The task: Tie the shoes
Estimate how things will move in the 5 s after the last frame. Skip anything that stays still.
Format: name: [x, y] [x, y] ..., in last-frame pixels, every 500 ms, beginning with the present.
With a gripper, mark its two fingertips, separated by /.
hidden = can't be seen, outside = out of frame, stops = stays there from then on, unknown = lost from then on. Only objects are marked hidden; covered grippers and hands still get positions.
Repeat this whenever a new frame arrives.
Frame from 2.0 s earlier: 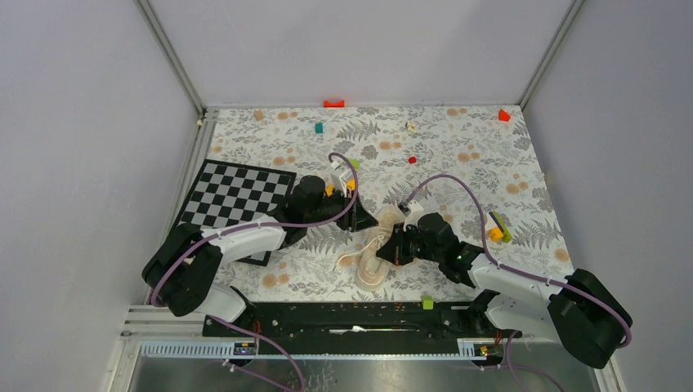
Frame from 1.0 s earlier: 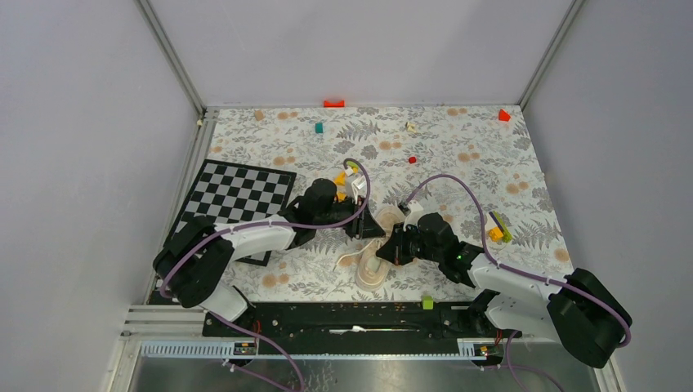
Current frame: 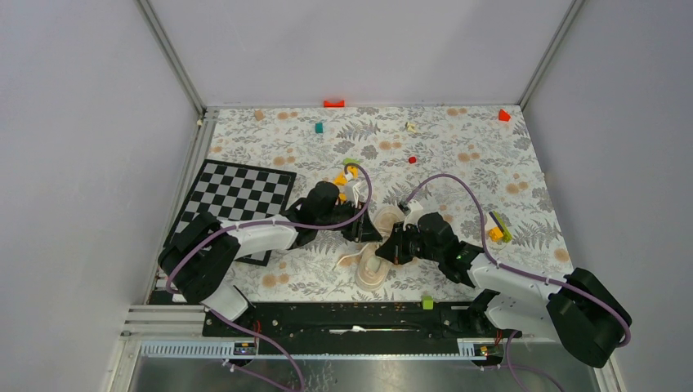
robot's left gripper: [379, 237]/[382, 238] [378, 235]/[381, 237] [377, 233]/[381, 234] [381, 231]/[385, 233] [380, 236]/[385, 239] [380, 235]/[383, 237] [382, 234]/[382, 234] [376, 231]/[376, 231] [370, 227]/[370, 227] [367, 226]/[368, 226] [364, 226]/[364, 227]

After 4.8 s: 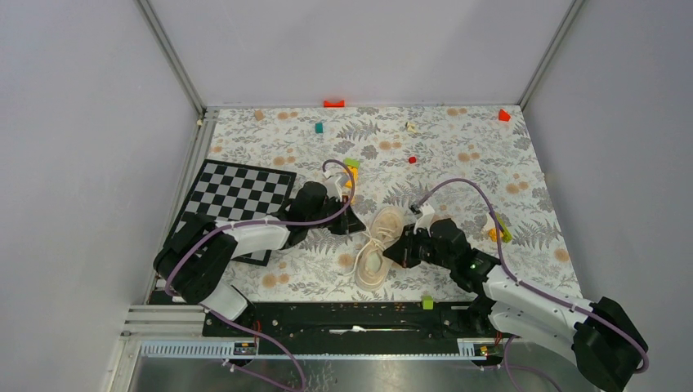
robot's right gripper: [384, 252]/[384, 252] [387, 256]/[387, 256] [387, 256]/[387, 256] [388, 257]/[388, 257] [391, 256]/[391, 256] [389, 258]/[392, 257] [386, 256]/[399, 252] [386, 231]/[394, 231] [382, 236]/[390, 237] [375, 237]/[382, 237] [376, 234]/[384, 234]

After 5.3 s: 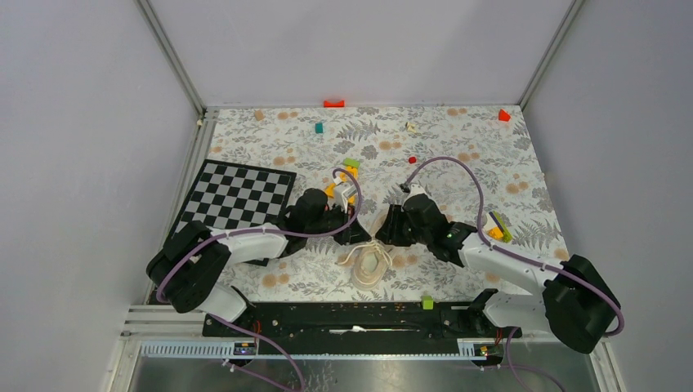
robot's right gripper: [376, 235]/[384, 235] [380, 239]/[386, 239] [379, 240]/[381, 240] [382, 235]/[382, 235] [386, 234]/[386, 234] [387, 230]/[387, 230] [385, 222]/[385, 222] [383, 223]/[383, 223] [383, 222]/[397, 222] [379, 249]/[388, 249] [382, 247]/[382, 247]

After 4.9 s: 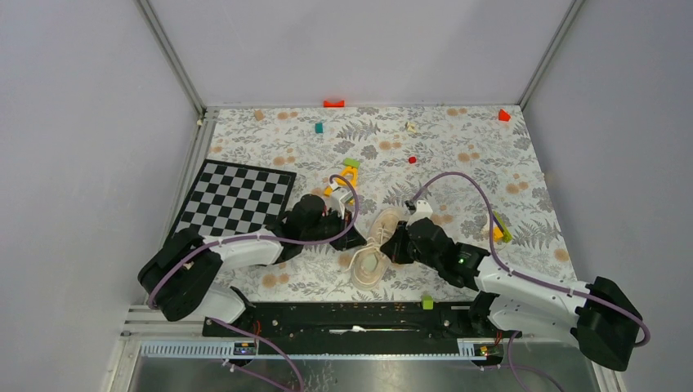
robot's left gripper: [366, 242]/[366, 242] [362, 234]/[362, 234] [357, 235]/[357, 235] [354, 232]/[354, 232] stops
robot's right gripper: [382, 247]/[382, 247] [388, 251]/[388, 251] [391, 254]/[391, 254] [394, 253]/[394, 253] [395, 254]/[395, 254] [396, 254]/[396, 254] [400, 253]/[400, 253] [401, 256]/[401, 256] [398, 256]/[410, 256] [376, 233]/[391, 231] [371, 234]/[379, 233]

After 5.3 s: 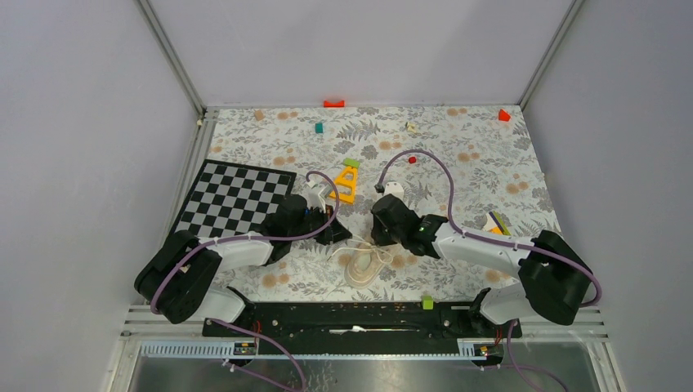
robot's right gripper: [373, 233]/[374, 233] [370, 233]/[378, 232] [374, 229]/[374, 229] [372, 219]/[372, 219] [372, 214]/[372, 214] [371, 219]/[387, 219] [370, 248]/[385, 250] [366, 250]/[379, 252] [359, 253]/[372, 254] [348, 250]/[362, 249] [352, 254]/[368, 252]

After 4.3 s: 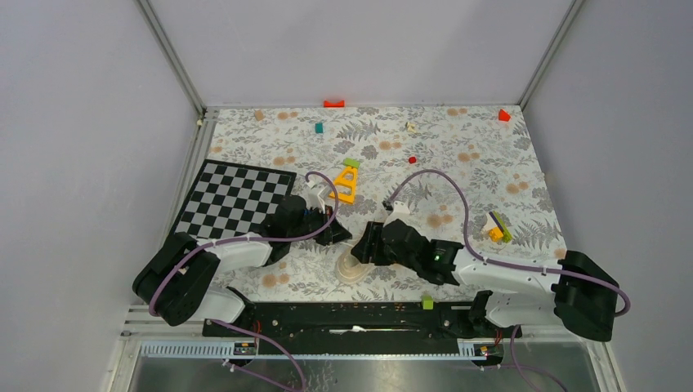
beige shoe: [371, 249] [371, 249] [371, 249] [371, 249] [371, 249] [371, 249] [371, 249] [376, 253] [382, 258] stops
cream shoelace: [365, 245] [365, 245] [365, 245] [365, 245] [365, 245] [365, 245] [366, 247] [372, 254] stops
robot's left gripper: [351, 234]/[351, 234] [351, 233]/[351, 233] [351, 233]/[351, 233] [350, 234]/[351, 234] [350, 234]/[351, 234] [350, 234]/[351, 234] [351, 236]/[351, 236] [349, 246]/[349, 246] [367, 264]/[367, 264] [367, 254]/[368, 254] [367, 254]/[367, 254]
robot's right gripper: [352, 250]/[366, 250] [351, 254]/[367, 251] [351, 255]/[367, 252] [352, 251]/[365, 249] [351, 252]/[367, 249] [358, 250]/[371, 247] [365, 253]/[383, 250] [390, 268]/[405, 270] [387, 264]/[402, 265] [378, 264]/[392, 262] [375, 265]/[385, 263]

